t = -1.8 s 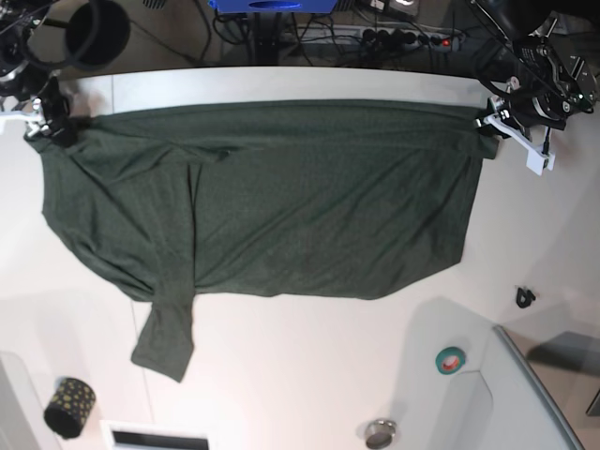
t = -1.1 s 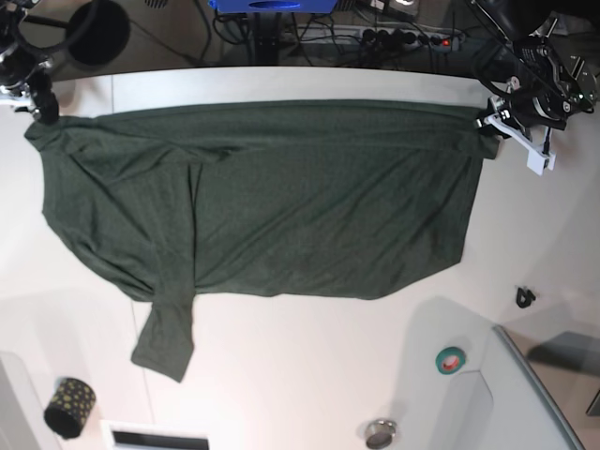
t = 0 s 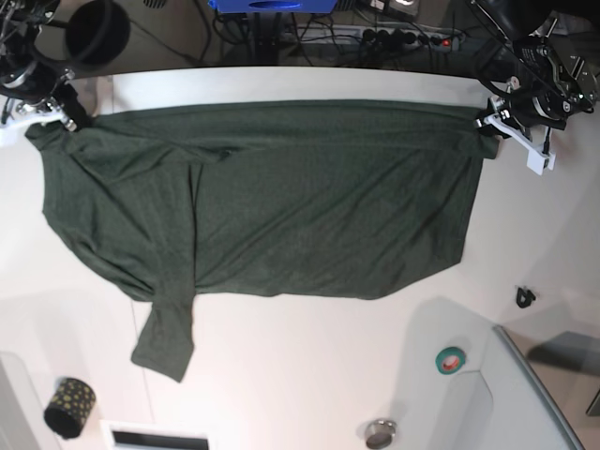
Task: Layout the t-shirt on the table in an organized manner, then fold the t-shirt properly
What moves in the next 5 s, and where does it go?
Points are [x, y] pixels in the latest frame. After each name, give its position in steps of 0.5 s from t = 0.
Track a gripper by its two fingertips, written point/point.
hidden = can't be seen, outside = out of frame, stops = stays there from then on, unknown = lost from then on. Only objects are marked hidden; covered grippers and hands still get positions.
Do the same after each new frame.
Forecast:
dark green long-sleeved t-shirt: [262, 202] [262, 202] [262, 202] [262, 202] [262, 202] [262, 202] [262, 202] [260, 210] [262, 201] [262, 190] [262, 181]
robot's left gripper: [481, 128]/[480, 128] [481, 127]/[480, 128] [481, 127]/[480, 128] [481, 127]/[480, 127] [481, 127]/[480, 127] [481, 126]/[480, 127] [484, 131]/[483, 131] [484, 158]/[482, 158] [483, 130]/[482, 130] [483, 115]/[482, 115] [482, 103]/[480, 103]
robot's right gripper: [80, 134]/[80, 133] [72, 153]/[72, 152] [61, 179]/[61, 179] [56, 147]/[48, 125] [75, 136]/[71, 111] [71, 152]/[68, 134] [66, 141]/[65, 139] [50, 180]/[49, 179] [57, 157]/[57, 155] [61, 132]/[60, 131] [62, 125]/[61, 123]

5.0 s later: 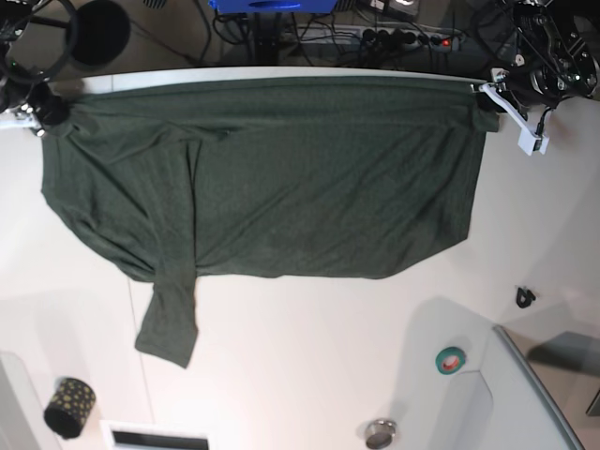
robot's left gripper: [482, 103]/[480, 103] [482, 103]/[481, 103] [488, 102]/[475, 102] [544, 102]/[511, 109] [513, 172]/[507, 172] [487, 143]/[487, 143] [505, 142]/[505, 142] [502, 141]/[502, 141] [494, 131]/[494, 131] [498, 140]/[498, 140] [497, 140]/[497, 140]
robot's right gripper: [62, 125]/[61, 123] [62, 115]/[62, 114] [67, 124]/[57, 102] [14, 145]/[0, 122] [89, 243]/[63, 233] [169, 273]/[138, 274] [179, 283]/[148, 285] [163, 283]/[162, 283] [193, 277]/[193, 277] [227, 219]/[226, 220] [247, 162]/[246, 163]

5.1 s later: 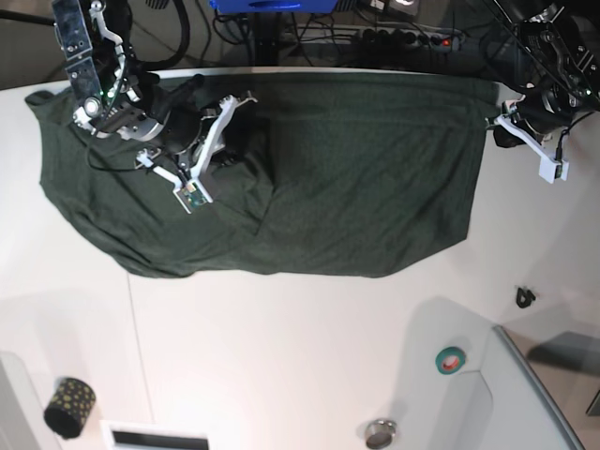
robot's left gripper: [497, 141]/[497, 141] [497, 132]/[497, 132] [530, 119]/[530, 119] [535, 110]/[535, 110] [535, 110]/[535, 110] [535, 110]/[535, 110] [534, 110]/[534, 110] [534, 110]/[534, 110] [523, 99]/[523, 99] stops
robot's right gripper: [249, 160]/[248, 160] [241, 201]/[208, 212] [245, 196]/[214, 204] [228, 210]/[196, 214] [218, 208]/[187, 211] [212, 212]/[190, 214] [218, 211]/[198, 213] [230, 225]/[196, 230] [228, 207]/[194, 211] [223, 201]/[198, 204] [211, 207]/[209, 207]

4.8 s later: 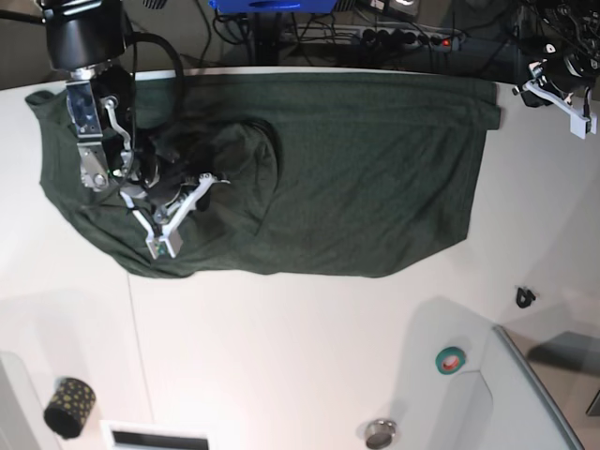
robot's left gripper: [526, 100]/[526, 100] [538, 95]/[538, 95] [551, 89]/[551, 89] stops
robot's right gripper: [211, 207]/[209, 208] [222, 208]/[214, 209] [229, 212]/[206, 213] [219, 213]/[218, 213] [231, 214]/[214, 215] [230, 204]/[205, 204] [218, 204]/[215, 204] [227, 204]/[209, 205] [219, 205]/[217, 205] [219, 205]/[216, 205] [221, 214]/[218, 214]

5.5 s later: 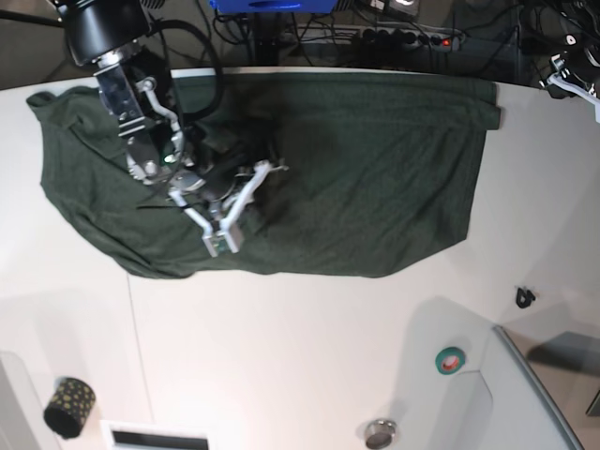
robot's left gripper: [551, 92]/[551, 92] [560, 94]/[560, 94] [560, 90]/[560, 90] [568, 93]/[568, 93] [567, 87]/[567, 87] [567, 92]/[567, 92] [525, 124]/[525, 124] [473, 175]/[473, 175] [450, 166]/[450, 166] [456, 156]/[456, 156] [457, 154]/[457, 154]
robot's right gripper: [264, 205]/[262, 205] [375, 155]/[373, 156] [415, 145]/[414, 146] [445, 130]/[443, 132] [454, 148]/[453, 150] [487, 111]/[463, 159] [166, 303]/[130, 303] [161, 278]/[125, 286] [157, 280]/[122, 288] [142, 273]/[131, 275] [122, 282]/[121, 282]

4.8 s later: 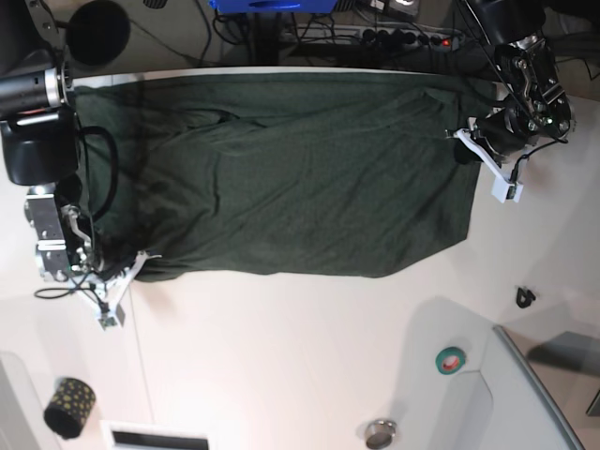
dark green long-sleeved t-shirt: [264, 171] [262, 172] [264, 170] [270, 164] [270, 164] [270, 164] [268, 166] [260, 173] [254, 192] stops
robot's left gripper: [457, 157]/[457, 157] [458, 152]/[458, 152] [458, 153]/[458, 153] [458, 153]/[458, 153] [458, 151]/[458, 151] [458, 151]/[458, 151] [458, 151]/[458, 151] [459, 151]/[459, 151] [462, 151]/[462, 151] [462, 155]/[462, 155] [478, 167]/[478, 167]
robot's right gripper: [135, 277]/[133, 277] [124, 282]/[123, 282] [118, 231]/[117, 231] [125, 163]/[118, 165] [153, 259]/[121, 265] [183, 249]/[154, 254] [170, 250]/[169, 250] [156, 308]/[155, 308] [147, 346]/[146, 346] [162, 316]/[120, 326] [70, 226]/[69, 226]

